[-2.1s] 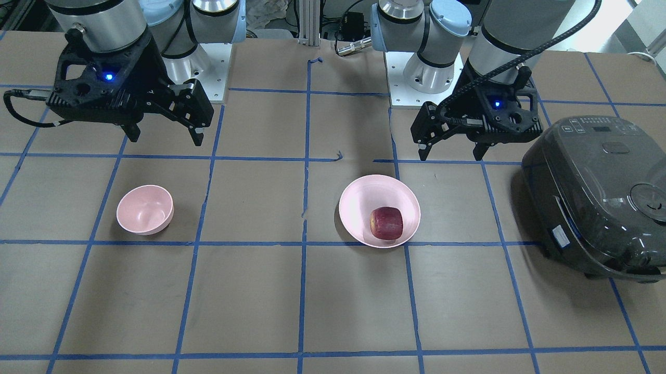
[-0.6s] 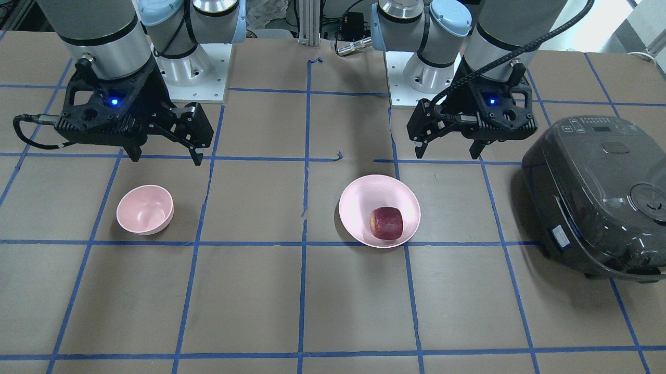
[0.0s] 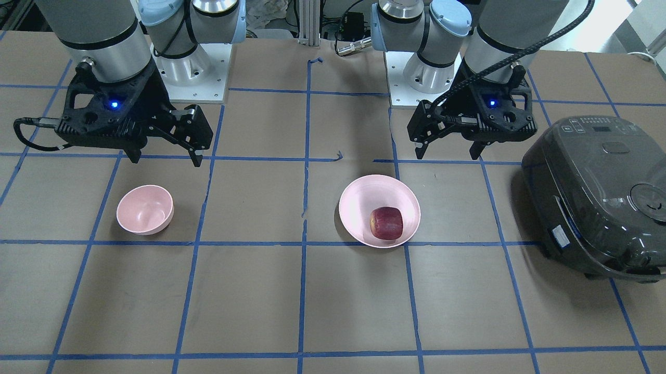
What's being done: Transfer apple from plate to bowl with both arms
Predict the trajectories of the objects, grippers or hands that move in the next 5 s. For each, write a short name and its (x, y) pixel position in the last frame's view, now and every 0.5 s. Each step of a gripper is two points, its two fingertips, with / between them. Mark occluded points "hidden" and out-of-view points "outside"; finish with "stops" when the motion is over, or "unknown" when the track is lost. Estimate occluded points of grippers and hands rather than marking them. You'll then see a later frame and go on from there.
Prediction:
dark red apple: (386, 222) (386, 222) (386, 222) (386, 222) (386, 222) (386, 222) (386, 222) (386, 222) (386, 222) (375, 226) (363, 229)
small pink bowl: (145, 210) (145, 210) (145, 210) (145, 210) (143, 211) (142, 212) (165, 215) (216, 219) (253, 214) stops
robot's left gripper: (471, 156)/(422, 156) (472, 157)/(423, 157) (472, 159)/(423, 159) (471, 160)/(423, 161) (453, 174)/(408, 174) (428, 203)/(389, 204) (403, 216)/(367, 216) (403, 222)/(370, 221) (400, 223)/(374, 222) (397, 222)/(370, 221) (388, 222)/(360, 221)
robot's right gripper: (196, 161)/(140, 157) (193, 162)/(137, 158) (134, 176)/(79, 172) (102, 203)/(56, 201) (136, 213)/(100, 212) (128, 214)/(117, 214) (118, 221)/(116, 221) (184, 228)/(182, 228) (232, 214)/(231, 214) (231, 214)/(210, 214) (201, 180)/(151, 178)

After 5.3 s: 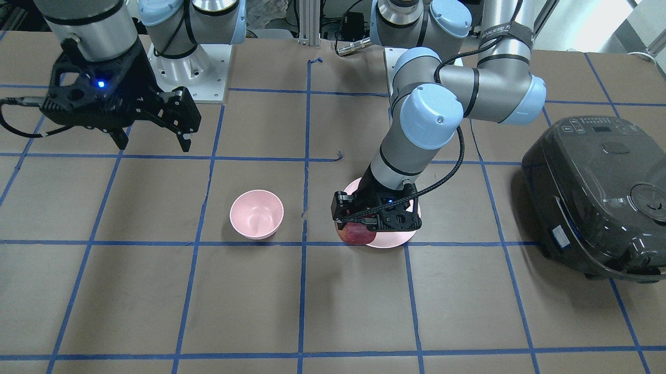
dark red apple: (357, 231) (319, 225) (282, 219) (254, 215) (258, 215) stops
robot's left gripper: (370, 224)/(341, 225) (305, 206)/(276, 209) (274, 208)/(246, 213) (265, 209)/(237, 214) (272, 209)/(245, 213) (273, 209)/(247, 214) (276, 207)/(245, 212) (283, 209)/(243, 212) (340, 196)/(296, 194) (447, 167)/(401, 166) (484, 156)/(437, 159)
robot's right gripper: (186, 148)/(129, 146) (180, 133)/(121, 131) (181, 134)/(121, 132) (180, 136)/(120, 134) stops

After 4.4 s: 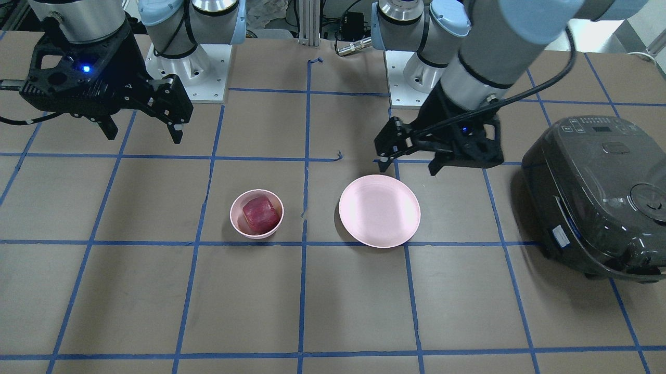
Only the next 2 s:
robot's left gripper: (431, 171)/(385, 169) (484, 157)/(436, 159) stops

